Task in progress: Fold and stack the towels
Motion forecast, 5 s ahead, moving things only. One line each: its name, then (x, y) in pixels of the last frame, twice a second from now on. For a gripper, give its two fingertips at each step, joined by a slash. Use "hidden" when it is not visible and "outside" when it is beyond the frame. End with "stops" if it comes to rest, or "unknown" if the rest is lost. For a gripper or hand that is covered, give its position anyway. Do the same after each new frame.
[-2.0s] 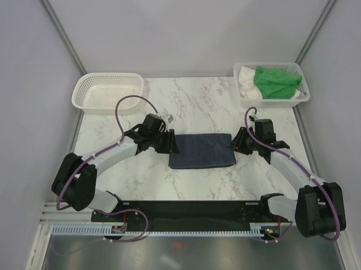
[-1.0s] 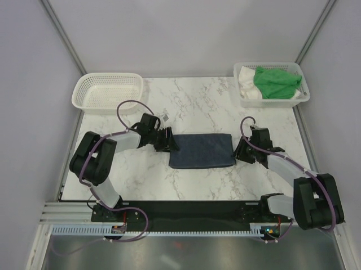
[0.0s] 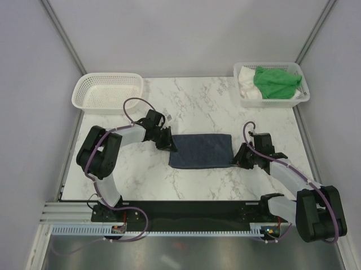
dark blue towel: (201, 151) (199, 150) (196, 144) (196, 144) (196, 144) (196, 144) (190, 129) (175, 113) (166, 107) (149, 99) (134, 93)
robot's left gripper: (176, 151)/(176, 151) (173, 147)/(173, 147) (174, 133)/(174, 133) (170, 135)/(177, 136) (170, 136)/(176, 137) (176, 137)/(176, 137) (174, 115)/(174, 115) (159, 100)/(159, 100) (151, 94)/(151, 94) (130, 87)/(130, 87) (121, 83)/(121, 83)
robot's right gripper: (230, 163)/(231, 163) (232, 148)/(236, 150) (234, 134)/(239, 136) (236, 132)/(241, 134) (236, 132)/(241, 134) (236, 132)/(242, 134) (237, 129)/(242, 131) stops

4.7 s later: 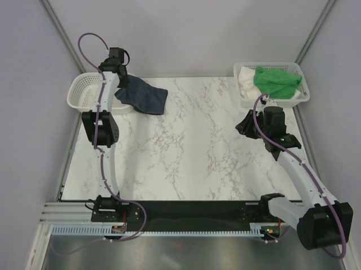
dark blue towel: (142, 96) (130, 91) (116, 93) (108, 95) stops
green towel: (276, 83) (276, 83) (276, 83) (276, 83) (276, 83) (276, 83) (276, 83) (276, 83) (276, 83) (278, 64) (232, 117)
robot's left gripper: (124, 87)/(124, 87) (113, 81)/(113, 81) (91, 86)/(91, 86) (87, 92)/(94, 91) (90, 78)/(106, 77) (143, 83)/(160, 85) (153, 113)/(168, 117) (162, 121)/(174, 125) (160, 118)/(172, 123) (158, 117)/(171, 122) (152, 119)/(166, 121)
robot's right gripper: (236, 127)/(242, 128) (237, 127)/(243, 128) (235, 128)/(241, 129) (233, 128)/(239, 129) (233, 127)/(239, 128) (241, 90)/(257, 96) (266, 74)/(278, 84) (280, 81)/(285, 91) (283, 81)/(283, 81) (289, 53)/(289, 53) (219, 112)/(220, 112)

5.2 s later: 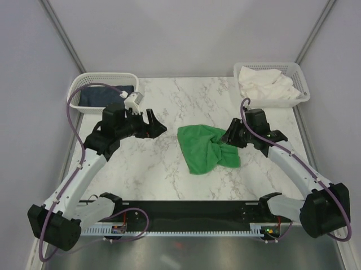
green towel: (206, 148) (206, 148) (206, 146) (210, 136) (217, 130) (213, 140) (206, 147) (195, 159) stops
robot's left gripper: (152, 127)/(166, 128) (158, 135)/(171, 133) (160, 132)/(172, 130) (163, 115)/(175, 116) (180, 98)/(186, 106) (168, 96)/(178, 99) (137, 109)/(149, 104) (154, 147)/(165, 145) (158, 159)/(167, 159) (161, 164)/(168, 164) (162, 166)/(168, 166)
robot's right gripper: (220, 139)/(226, 141) (222, 126)/(231, 129) (223, 130)/(226, 131) (219, 85)/(219, 85) (215, 93)/(215, 93) (207, 88)/(207, 88) (185, 156)/(185, 156) (201, 166)/(201, 166) (198, 162)/(198, 162) (199, 160)/(199, 160) (200, 159)/(200, 159)

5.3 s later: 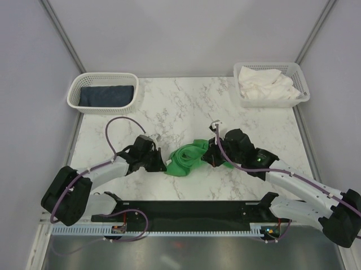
green towel: (196, 157) (207, 133) (206, 139) (199, 140) (191, 135) (192, 125) (193, 115) (193, 122) (194, 133) (195, 140) (195, 140)
robot's left gripper: (166, 169)/(166, 169) (164, 113)/(164, 113) (148, 113)/(148, 113) (153, 104)/(153, 104) (158, 88)/(158, 88) (159, 77)/(159, 77) (164, 64)/(164, 64) (167, 84)/(167, 84) (165, 105)/(165, 105) (169, 140)/(169, 140) (168, 154)/(168, 154)
robot's right gripper: (201, 158)/(201, 158) (235, 105)/(235, 105) (260, 100)/(260, 100) (253, 93)/(253, 93) (219, 81)/(219, 81) (222, 64)/(222, 64) (221, 60)/(221, 60) (218, 75)/(218, 75) (226, 97)/(226, 97) (226, 134)/(226, 134) (227, 147)/(227, 147)

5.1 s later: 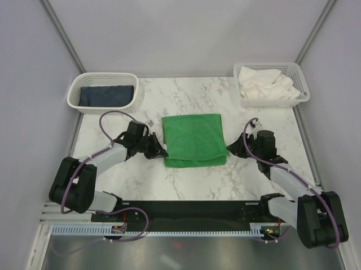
robot's left gripper: (167, 155)/(167, 155) (158, 159)/(166, 155) (163, 155)/(170, 152) (167, 161)/(174, 159) (166, 162)/(172, 160) (167, 162)/(171, 160) (168, 162)/(170, 161) (168, 161)/(168, 161) (166, 163)/(166, 163) (165, 163)/(171, 162) (156, 121)/(162, 119)
robot's right gripper: (227, 148)/(229, 148) (231, 146)/(235, 147) (227, 153)/(231, 155) (230, 153)/(233, 155) (230, 158)/(232, 159) (228, 162)/(230, 164) (225, 159)/(227, 161) (227, 160)/(227, 160) (228, 160)/(228, 160) (231, 154)/(235, 157) (221, 116)/(227, 118)

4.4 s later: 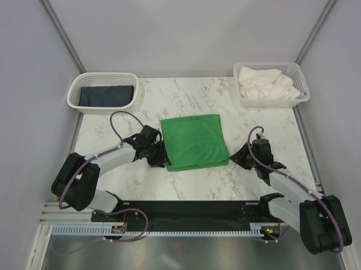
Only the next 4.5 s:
green towel: (195, 142) (195, 142) (195, 142) (195, 142) (195, 142) (195, 142) (195, 142) (197, 135) (196, 96) (202, 115)
robot's left gripper: (165, 165)/(170, 164) (156, 124)/(163, 121) (159, 122)/(167, 119) (159, 123)/(166, 121) (161, 122)/(168, 121) (162, 121)/(167, 121) (165, 122)/(165, 122) (165, 114)/(165, 114) (162, 83)/(162, 83) (160, 94)/(160, 94)
robot's right gripper: (230, 157)/(233, 160) (223, 119)/(229, 121) (217, 111)/(223, 111) (216, 116)/(222, 116) (214, 116)/(218, 116) (216, 115)/(220, 114) (216, 116)/(217, 116) (221, 102)/(221, 102) (233, 73)/(233, 73) (240, 81)/(240, 81)

